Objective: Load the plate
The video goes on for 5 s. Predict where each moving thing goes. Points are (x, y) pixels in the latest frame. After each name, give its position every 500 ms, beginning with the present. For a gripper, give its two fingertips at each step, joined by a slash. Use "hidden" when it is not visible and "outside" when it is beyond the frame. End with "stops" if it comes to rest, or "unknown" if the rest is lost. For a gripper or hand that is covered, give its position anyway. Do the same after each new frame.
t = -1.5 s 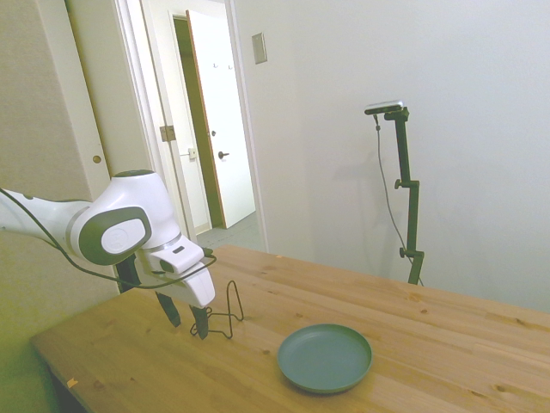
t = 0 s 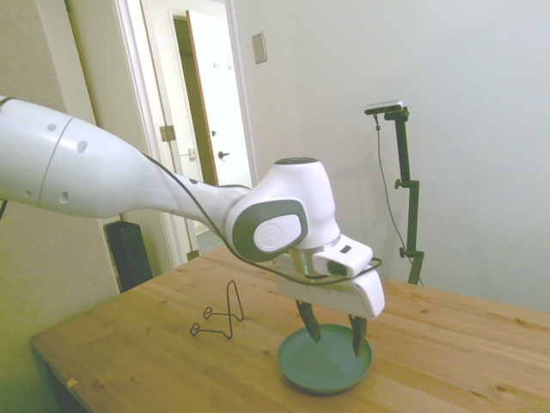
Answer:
green plate: (324, 358) (324, 358) (324, 358) (324, 358) (324, 358) (323, 358) (316, 358) (309, 354) (301, 338) (292, 323) (265, 240)
gripper: (355, 351)/(318, 338) (388, 340)/(347, 333) (395, 346)/(353, 343) (388, 359)/(347, 352) (370, 356)/(331, 348) (367, 355)/(332, 349) (364, 356)/(339, 352) (354, 355)/(350, 354) (350, 349)/(349, 349) (333, 304)/(333, 304) (302, 215)/(302, 215)

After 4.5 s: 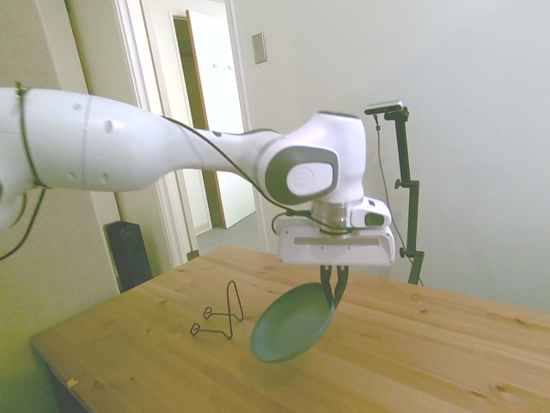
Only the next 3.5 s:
green plate: (292, 323) (265, 240) (216, 242) (219, 252) (221, 262) (224, 273) (217, 281) (215, 289)
gripper: (333, 304)/(333, 304) (302, 215)/(302, 215) (237, 211)/(237, 211) (224, 229)/(224, 229) (224, 237)/(224, 237) (231, 246)/(231, 246) (220, 251)/(220, 251) (216, 261)/(216, 261)

